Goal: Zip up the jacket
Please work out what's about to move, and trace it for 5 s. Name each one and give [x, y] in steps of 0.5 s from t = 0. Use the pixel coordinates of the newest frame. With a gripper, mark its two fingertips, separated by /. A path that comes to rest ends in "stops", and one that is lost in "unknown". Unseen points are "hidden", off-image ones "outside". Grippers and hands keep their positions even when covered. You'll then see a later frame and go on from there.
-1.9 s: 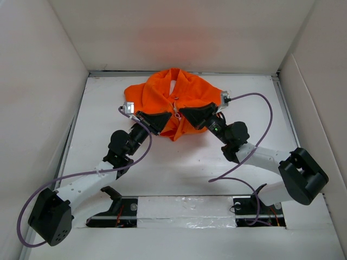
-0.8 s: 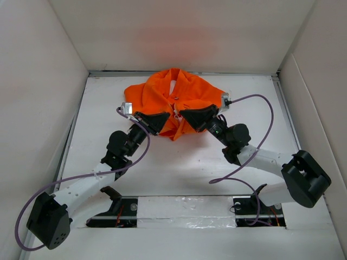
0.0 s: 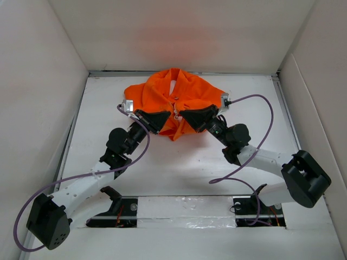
orange jacket: [173, 103] [173, 103] [173, 103] [173, 103] [173, 103] [174, 103] [174, 105] [174, 106] [175, 109] [176, 113] [176, 114]
robot's left gripper: [168, 111]/[169, 111] [168, 111]/[169, 111] [168, 111]/[169, 111] [169, 112]/[170, 112] [169, 112]/[170, 113] [171, 113]/[172, 113] [173, 116]/[174, 116] [171, 120]/[172, 120] [168, 130]/[169, 130] [182, 158]/[183, 159] [184, 158]/[185, 159]
robot's right gripper: [180, 110]/[180, 110] [181, 110]/[181, 110] [181, 111]/[181, 111] [181, 111]/[181, 111] [181, 111]/[181, 111] [180, 110]/[180, 110] [179, 111]/[179, 111] [171, 111]/[171, 111] [168, 119]/[168, 119] [186, 149]/[186, 149] [187, 147]/[187, 147]

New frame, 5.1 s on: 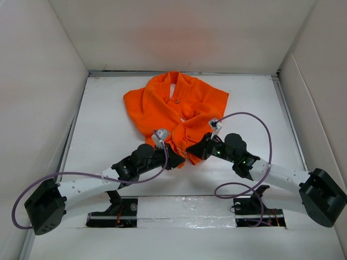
orange jacket: [176, 114] [177, 116] [177, 116] [177, 116] [177, 116] [177, 117] [177, 117] [176, 116] [176, 112] [176, 105] [176, 107]
robot's left gripper: [183, 159]/[185, 159] [182, 168]/[183, 168] [182, 168]/[183, 169] [182, 169]/[183, 169] [182, 169]/[184, 169] [182, 169]/[183, 170] [185, 171]/[186, 171] [183, 165]/[185, 165] [180, 169]/[182, 169] [173, 160]/[182, 163] [177, 142]/[194, 146]
robot's right gripper: [186, 148]/[187, 148] [194, 160]/[197, 157] [189, 176]/[192, 170] [186, 174]/[190, 168] [184, 172]/[186, 169] [188, 172]/[188, 172] [182, 167]/[182, 167] [178, 146]/[178, 146] [180, 107]/[180, 107] [186, 93]/[186, 93] [183, 123]/[183, 123]

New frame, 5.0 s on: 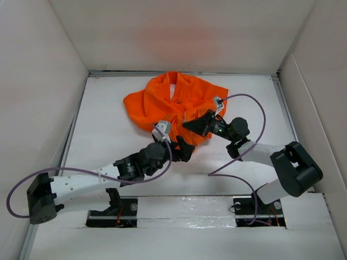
orange jacket: [176, 107] [175, 107] [174, 109] [173, 112] [175, 118] stops
robot's left gripper: [177, 142]/[194, 146] [183, 140]/[191, 141] [175, 136]/[177, 136] [165, 146]/[167, 146] [161, 160]/[163, 160] [160, 167]/[162, 167] [161, 167]/[163, 167] [163, 167]/[164, 167] [162, 167]/[164, 167] [161, 167]/[163, 167] [163, 169]/[165, 169]
robot's right gripper: [183, 123]/[183, 123] [180, 126]/[180, 126] [176, 112]/[176, 112] [173, 86]/[173, 86] [208, 92]/[208, 92] [179, 142]/[181, 138] [171, 150]/[172, 143] [166, 154]/[166, 145] [164, 153]/[164, 150] [166, 160]/[166, 150] [165, 158]/[166, 151]

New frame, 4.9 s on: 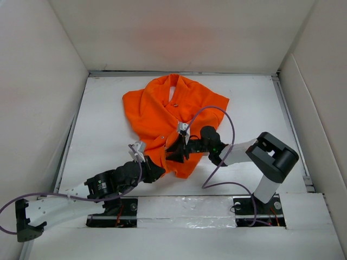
orange jacket: [174, 120] [174, 120] [174, 120] [174, 120] [175, 120] [176, 123] [176, 117] [170, 131] [169, 135] stops
robot's left gripper: [163, 169]/[165, 169] [163, 169]/[165, 169] [163, 171]/[164, 171] [163, 172]/[165, 172] [163, 166]/[165, 166] [154, 152]/[156, 152] [152, 105]/[154, 104] [142, 120]/[144, 120] [149, 154]/[152, 153] [128, 125]/[131, 124] [109, 128]/[111, 126]
robot's right gripper: [165, 159]/[166, 152] [164, 158]/[166, 150] [165, 156]/[165, 156] [173, 145]/[173, 145] [186, 140]/[186, 140] [187, 168]/[187, 168] [163, 144]/[163, 144] [166, 154]/[166, 154] [162, 170]/[162, 170] [151, 171]/[151, 171] [157, 179]/[157, 174]

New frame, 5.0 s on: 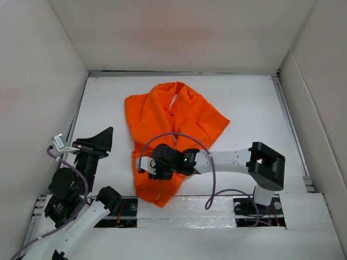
orange jacket: [169, 135] [169, 135] [170, 133] [172, 129] [174, 125] [175, 125] [175, 125] [175, 126] [174, 123] [173, 119] [176, 113]
robot's left gripper: [109, 128]/[111, 126] [110, 129]/[113, 127] [113, 129]/[115, 127] [127, 130]/[131, 128] [150, 151]/[162, 150] [160, 149]/[171, 150] [167, 150]/[168, 151] [167, 156]/[169, 156] [165, 154]/[167, 154] [135, 132]/[137, 132] [102, 127]/[104, 126]
robot's right gripper: [157, 179]/[157, 174] [162, 186]/[160, 176] [159, 184]/[159, 180] [167, 169]/[167, 169] [175, 141]/[175, 141] [173, 145]/[173, 145] [175, 143]/[175, 143] [176, 143]/[177, 141] [179, 133]/[179, 133] [198, 61]/[198, 61] [210, 24]/[210, 24]

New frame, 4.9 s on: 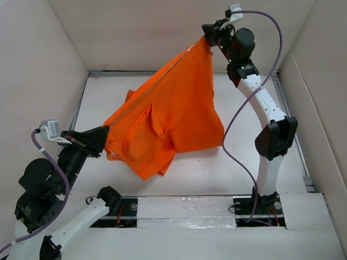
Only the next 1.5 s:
orange jacket: [169, 115] [206, 104] [209, 105] [209, 105]
robot's left gripper: [102, 126]/[104, 126] [93, 127]/[95, 127] [115, 126]/[130, 123] [131, 120]/[146, 119]
robot's right gripper: [207, 25]/[207, 25] [250, 44]/[251, 44] [232, 59]/[252, 54] [259, 104]/[284, 94]

